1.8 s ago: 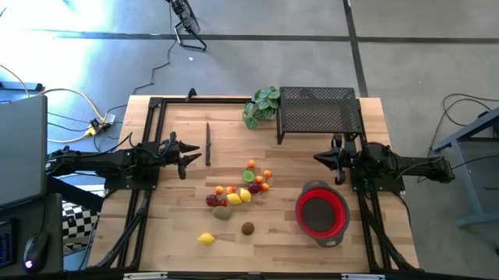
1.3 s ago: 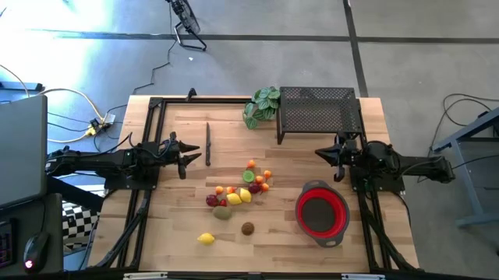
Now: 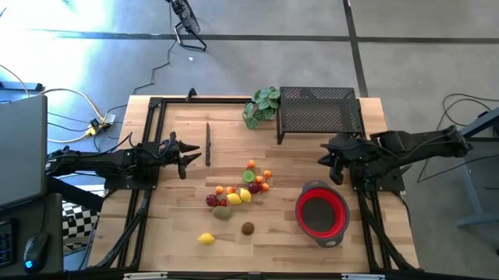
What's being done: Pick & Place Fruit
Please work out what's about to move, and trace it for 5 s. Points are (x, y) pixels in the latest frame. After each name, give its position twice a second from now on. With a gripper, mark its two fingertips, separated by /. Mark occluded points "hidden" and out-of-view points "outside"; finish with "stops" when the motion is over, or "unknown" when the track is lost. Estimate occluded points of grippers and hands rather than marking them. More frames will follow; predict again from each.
robot's right gripper: (318, 163)/(318, 163) (330, 181)/(330, 181) (336, 187)/(336, 187) (334, 188)/(337, 183) (334, 195)/(340, 185) (330, 190)/(337, 181) (328, 192)/(335, 183) (328, 196)/(334, 187) (330, 194)/(332, 190) (330, 193)/(331, 192) (329, 194)/(329, 193)

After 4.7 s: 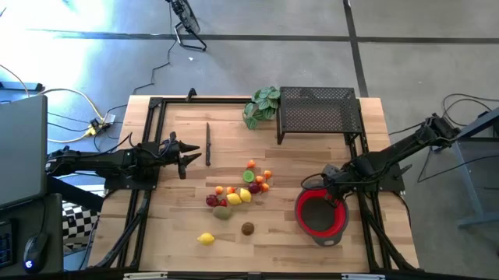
red and gray colander: (321, 212) (314, 203) (307, 193) (300, 175) (303, 142) (312, 114) (315, 103) (315, 100) stops
robot's right gripper: (330, 193)/(330, 192) (328, 194)/(329, 194) (324, 186)/(324, 185) (316, 158)/(316, 158) (321, 127)/(321, 126) (334, 106)/(334, 106) (335, 99)/(336, 99) (335, 98)/(336, 98) (335, 92)/(340, 92) (330, 92)/(334, 92) (326, 90)/(327, 90)

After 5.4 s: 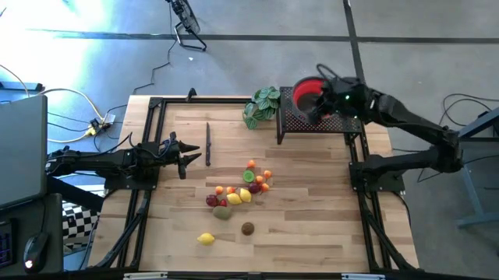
robot's right gripper: (307, 99)/(307, 99) (292, 129)/(292, 129) (292, 142)/(292, 142) (295, 146)/(295, 146) (289, 163)/(289, 163) (286, 171)/(286, 171) (291, 163)/(291, 163) (276, 151)/(276, 151) (266, 138)/(266, 138) (259, 120)/(259, 120) (263, 103)/(263, 103)

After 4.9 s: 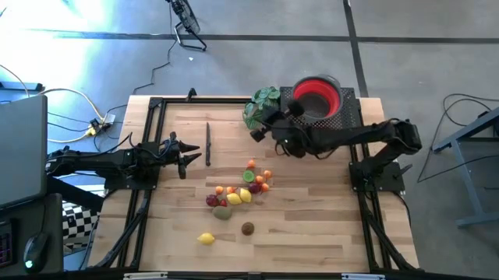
red and gray colander: (317, 99) (317, 99) (317, 99) (318, 99) (324, 98) (330, 97) (335, 97) stops
robot's right gripper: (264, 103)/(264, 103) (262, 99)/(262, 99) (272, 97)/(272, 97) (283, 99)/(283, 99) (294, 103)/(294, 103) (302, 108)/(302, 108) (313, 110)/(313, 110) (317, 112)/(317, 112) (314, 115)/(314, 115) (289, 114)/(289, 114) (286, 122)/(286, 122)

